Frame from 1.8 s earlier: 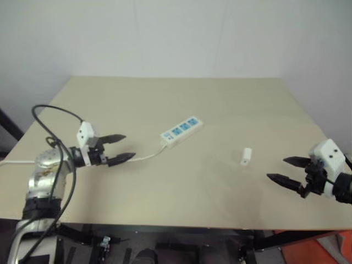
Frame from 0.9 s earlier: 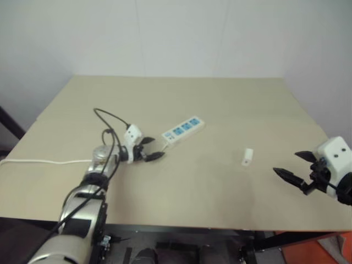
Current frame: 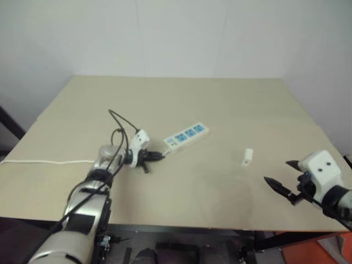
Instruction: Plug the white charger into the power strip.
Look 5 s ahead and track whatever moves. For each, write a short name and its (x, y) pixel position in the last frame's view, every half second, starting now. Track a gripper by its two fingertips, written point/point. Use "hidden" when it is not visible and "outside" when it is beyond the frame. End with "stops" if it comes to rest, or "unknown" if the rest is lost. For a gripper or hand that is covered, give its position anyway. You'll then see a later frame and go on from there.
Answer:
white power strip with blue sockets: (186, 137) (176, 160) (174, 157) (174, 157) (174, 157) (174, 157) (178, 160) (182, 163) (183, 164) (181, 164) (179, 164)
left gripper: (163, 155)/(166, 157) (145, 172)/(147, 176) (147, 161)/(150, 174) (153, 149)/(158, 167) (158, 151)/(163, 169) (159, 151)/(166, 169) (162, 154)/(167, 172) (165, 156)/(169, 174) (165, 157)/(169, 175) (164, 157)/(168, 175) (162, 157)/(166, 175)
right gripper: (285, 162)/(263, 177) (274, 161)/(254, 175) (269, 160)/(250, 175) (269, 160)/(250, 175) (277, 162)/(256, 178) (279, 164)/(257, 179) (260, 162)/(256, 177) (241, 160)/(254, 175) (231, 160)/(251, 173) (228, 158)/(247, 170) (226, 156)/(246, 168)

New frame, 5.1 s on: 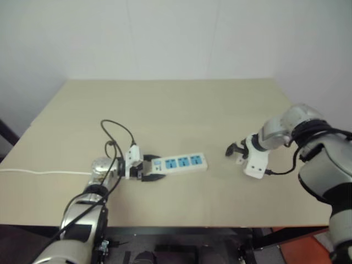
white power strip with blue sockets: (179, 164) (179, 164) (179, 164) (185, 174) (187, 176) (189, 177) (188, 178) stops
white charger: (241, 156) (241, 156) (233, 147) (222, 130) (201, 144) (182, 158) (181, 163) (181, 163) (181, 165) (179, 167) (177, 168)
left gripper: (162, 157)/(166, 175) (162, 157)/(166, 176) (162, 157)/(166, 176) (168, 164)/(169, 184) (170, 165)/(171, 185) (171, 165)/(173, 186) (171, 165)/(172, 186) (171, 166)/(172, 186) (171, 166)/(172, 186) stops
right gripper: (225, 156)/(246, 168) (234, 161)/(244, 163) (225, 147)/(231, 153) (216, 123)/(214, 133) (196, 135)/(194, 145) (179, 147)/(175, 156) (178, 153)/(174, 162) (178, 153)/(175, 162) (177, 156)/(174, 166) (175, 158)/(173, 168) (173, 160)/(170, 169)

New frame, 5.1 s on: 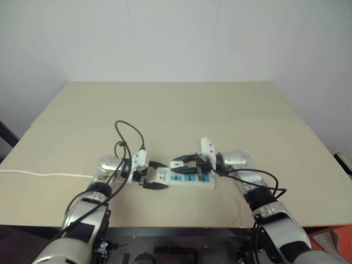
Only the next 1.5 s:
left gripper: (168, 167)/(169, 187) (168, 167)/(169, 188) (160, 159)/(159, 183) (147, 148)/(145, 173)
right gripper: (172, 160)/(170, 169) (175, 160)/(172, 177) (189, 157)/(188, 180) (209, 155)/(211, 181)

